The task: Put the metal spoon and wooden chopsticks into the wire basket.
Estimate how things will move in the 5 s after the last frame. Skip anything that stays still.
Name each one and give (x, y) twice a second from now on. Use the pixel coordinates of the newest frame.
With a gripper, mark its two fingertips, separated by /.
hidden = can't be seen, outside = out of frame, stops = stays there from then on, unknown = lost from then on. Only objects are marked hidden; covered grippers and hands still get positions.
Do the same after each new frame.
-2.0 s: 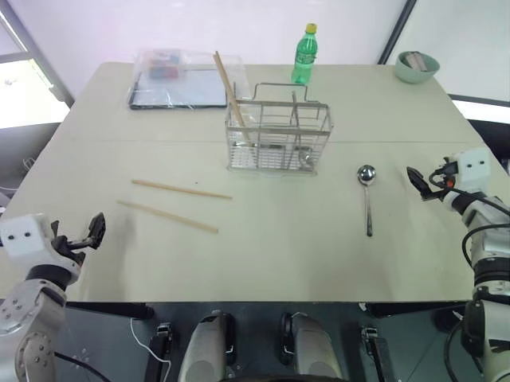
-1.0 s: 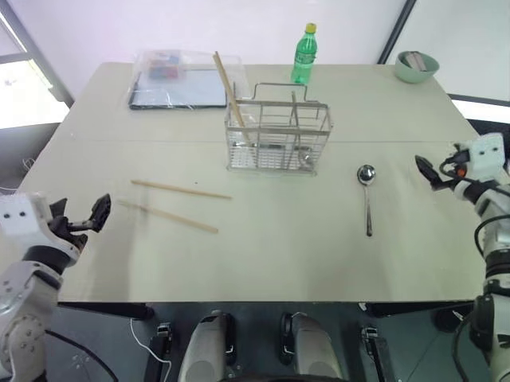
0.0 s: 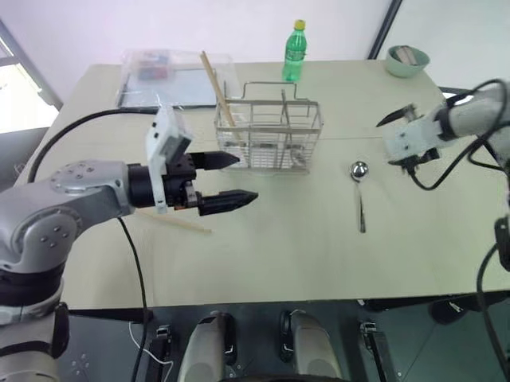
metal spoon: (360, 194) (360, 196) (360, 197) (356, 197) (351, 134) (304, 61) (295, 129) (300, 128) (306, 129) stops
wooden chopstick: (160, 218) (159, 218) (158, 219) (155, 220) (163, 218) (163, 217) (163, 217) (166, 216) (170, 215) (172, 214) (167, 218)
wooden chopstick: (175, 190) (174, 191) (173, 192) (170, 193) (178, 191) (177, 190) (175, 190) (179, 189) (184, 188) stops
left gripper: (259, 195)/(241, 159) (261, 189)/(242, 152) (261, 188)/(242, 150) (261, 181)/(241, 145) (235, 152)/(215, 119) (244, 142)/(225, 109) (242, 137)/(222, 102) (206, 151)/(183, 128) (167, 174)/(141, 165) (142, 195)/(120, 199) (135, 198)/(127, 206)
right gripper: (387, 156)/(375, 127) (372, 172)/(365, 162) (361, 182)/(372, 184) (355, 191)/(361, 193) (347, 143)/(349, 139) (296, 75)/(299, 71) (288, 108)/(303, 91) (304, 117)/(317, 94) (326, 129)/(331, 102) (338, 137)/(340, 109) (336, 140)/(339, 113)

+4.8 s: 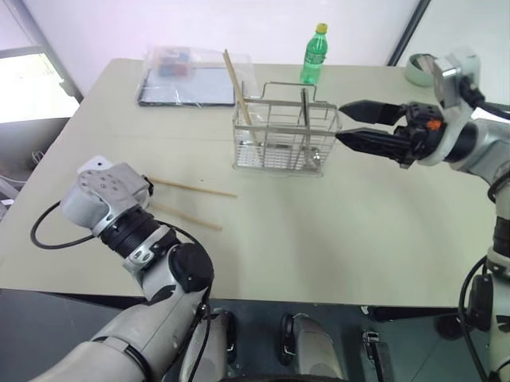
wooden chopstick: (175, 213) (155, 227) (107, 112) (211, 60) (247, 68) (250, 81) (251, 93) (251, 100) (253, 101) (257, 102) (258, 100)
wooden chopstick: (187, 187) (188, 187) (191, 186) (185, 187) (183, 188) (183, 189) (184, 189) (184, 189) (185, 189) (181, 198) (193, 121)
left gripper: (139, 197)/(127, 208) (129, 200)/(125, 203) (69, 77)/(64, 77) (201, 11)/(196, 10) (257, 0)/(252, 0) (220, 16)/(201, 18) (168, 36)/(131, 41) (130, 107)/(92, 111) (142, 147)/(123, 152) (151, 178)/(148, 182) (174, 97)/(170, 99)
right gripper: (335, 135)/(338, 109) (338, 148)/(340, 119) (343, 150)/(345, 121) (350, 146)/(355, 118) (366, 138)/(374, 113) (361, 141)/(369, 116) (351, 147)/(357, 122) (341, 150)/(348, 125) (339, 147)/(346, 122) (339, 142)/(345, 118) (341, 141)/(348, 117)

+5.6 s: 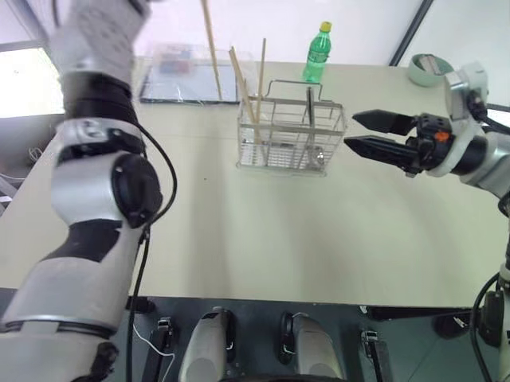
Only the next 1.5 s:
wooden chopstick: (208, 29) (229, 45) (249, 65) (259, 85)
left gripper: (200, 0)/(195, 0) (229, 0)/(225, 0) (254, 0)/(248, 0) (276, 45)/(249, 42)
right gripper: (343, 140)/(351, 117) (357, 138)/(368, 116) stops

